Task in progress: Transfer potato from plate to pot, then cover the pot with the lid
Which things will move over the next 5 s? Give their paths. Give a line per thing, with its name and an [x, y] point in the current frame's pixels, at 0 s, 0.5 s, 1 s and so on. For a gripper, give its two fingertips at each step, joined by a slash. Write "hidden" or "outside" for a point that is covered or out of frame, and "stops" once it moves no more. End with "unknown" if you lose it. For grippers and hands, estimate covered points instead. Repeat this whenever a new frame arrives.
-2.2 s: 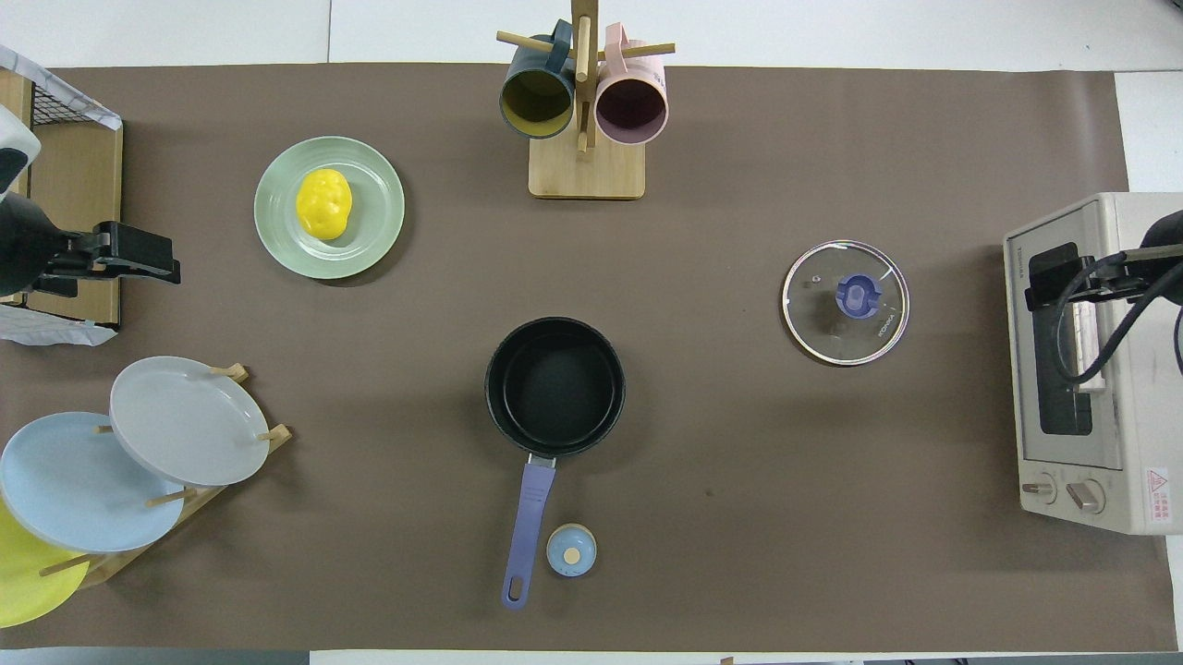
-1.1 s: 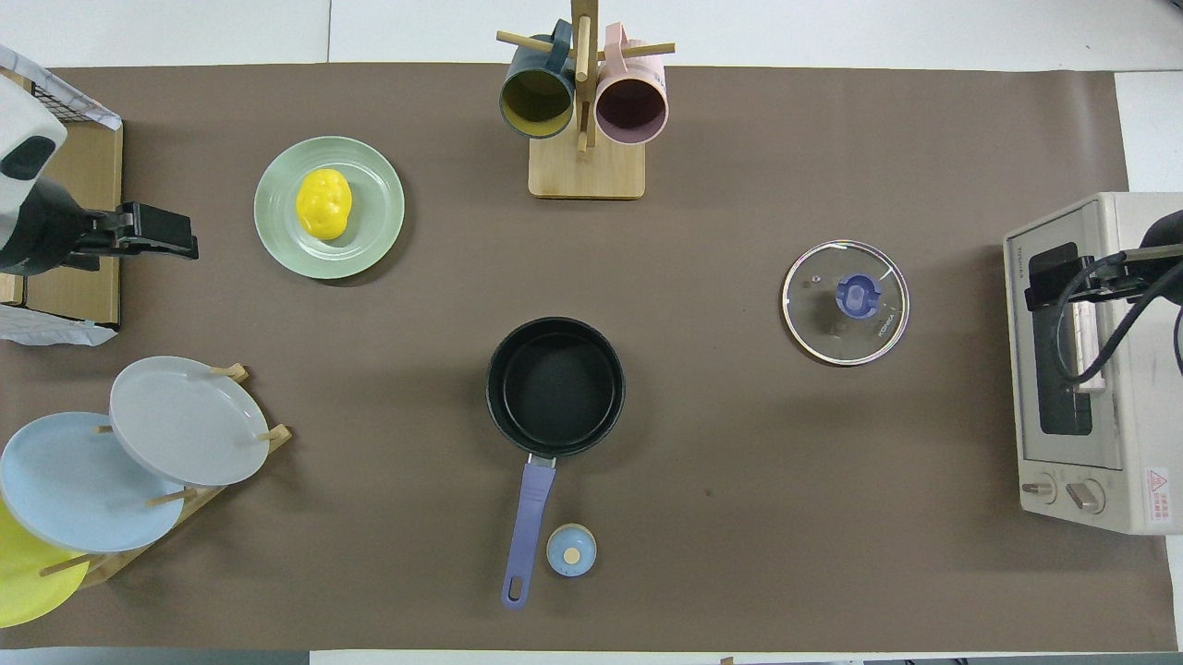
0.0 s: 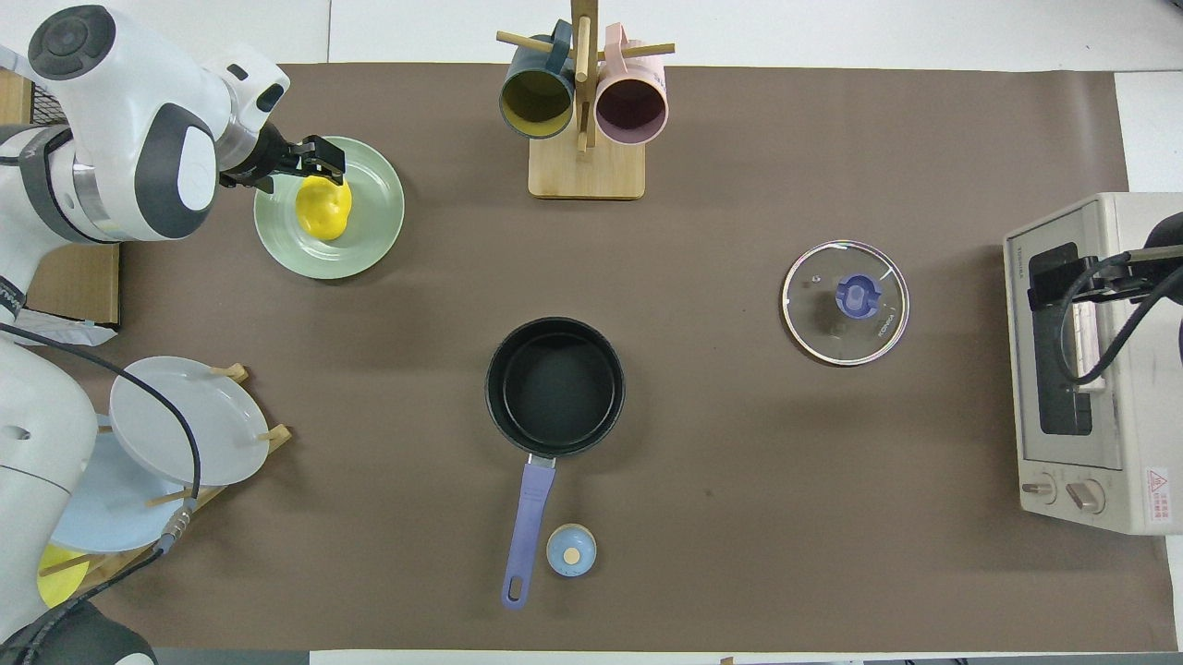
yellow potato: [323, 203] [323, 203] [321, 205] [305, 195] [365, 244] [500, 372] [533, 405] [547, 411] [557, 413] stops
glass lid with blue knob: [845, 303] [845, 303] [845, 303] [845, 303] [845, 303] [841, 304] [839, 305] [844, 304] [867, 295] [893, 284] [888, 284]
robot's left gripper: [335, 174]/[271, 183] [342, 177]/[279, 183] [336, 182]/[294, 186] [331, 171]/[293, 178] [375, 205]/[323, 221] [534, 346]/[487, 356] [550, 371]/[507, 379] [557, 371]/[515, 378] [574, 388]/[533, 392] [577, 389]/[537, 392] [582, 381]/[515, 387]
robot's right gripper: [1128, 292]/[1035, 300] [1059, 266]/[973, 278] [956, 242]/[883, 256] [898, 263]/[834, 277] [882, 272]/[819, 286] [865, 286]/[804, 301] [876, 286]/[816, 300] [858, 294]/[827, 301] [872, 283]/[843, 290] [904, 268]/[871, 278] [906, 260]/[873, 270]

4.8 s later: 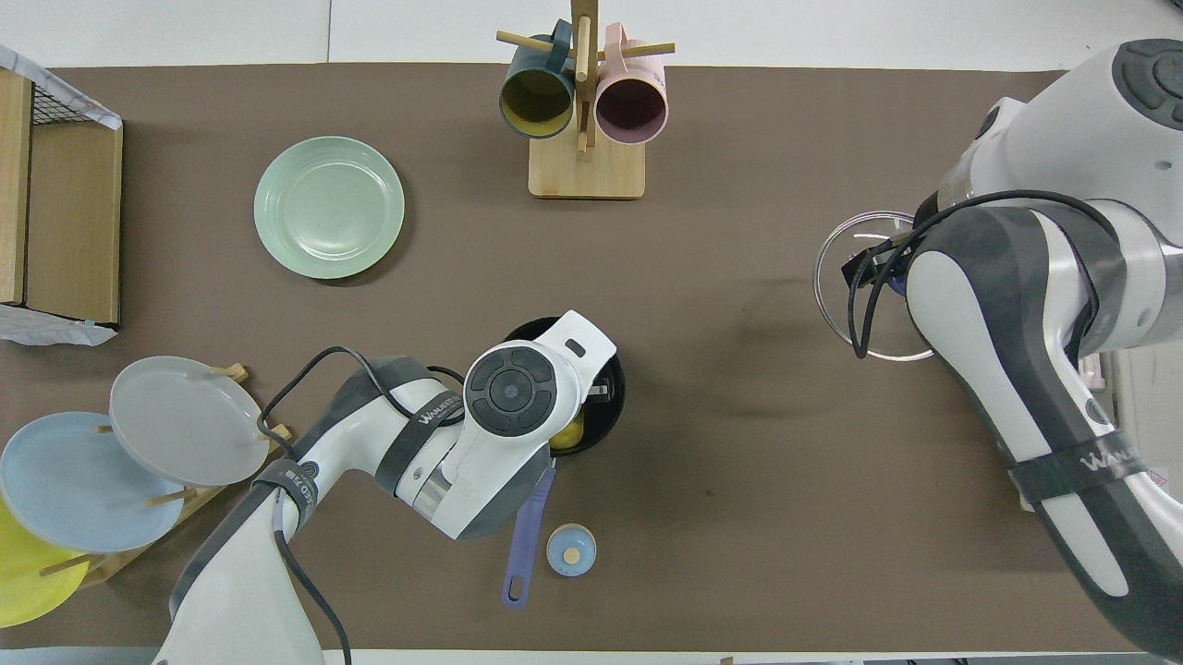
glass lid with blue knob: [889, 286] [883, 282] [855, 299] [831, 306] [720, 320] hidden hidden hidden hidden hidden [556, 386]
robot's left gripper: [583, 390]/[530, 394] [535, 330]/[457, 346] [228, 256]/[128, 270] [169, 276]/[71, 282] [155, 288]/[54, 295] [154, 283]/[54, 289] [154, 283]/[54, 289] [153, 290]/[54, 297] [131, 270]/[28, 278] stops
robot's right gripper: [906, 266]/[873, 276] [898, 263]/[864, 273] [873, 281]/[839, 290] [858, 283]/[824, 294] [754, 301]/[716, 310] [558, 326]/[522, 331] [542, 349]/[508, 353] [571, 368]/[538, 372] [570, 382]/[538, 386] [564, 386]/[532, 391] [569, 371]/[537, 376]

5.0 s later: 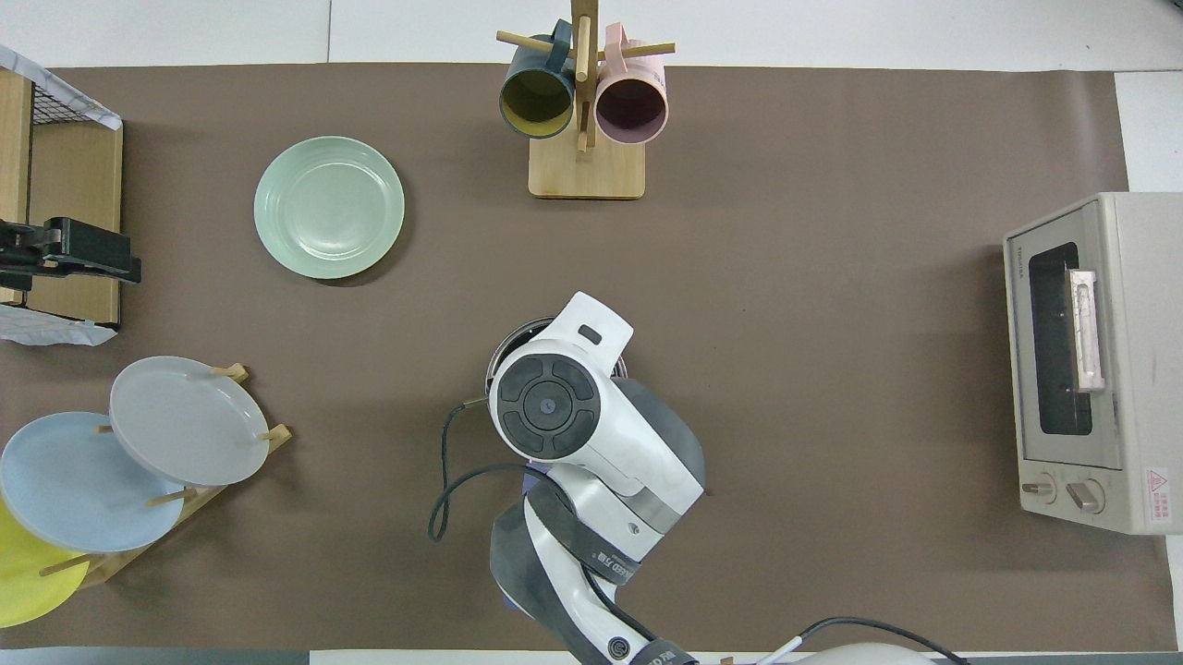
robot's right gripper: [569, 371]/[537, 376] [566, 370]/[534, 375] [566, 370]/[534, 375] [566, 369]/[535, 375] [597, 362]/[530, 372] [611, 329]/[535, 336] [696, 279]/[613, 284] [921, 268]/[823, 275] [1028, 294]/[927, 302] [1091, 303]/[988, 306] [1086, 302]/[986, 303]

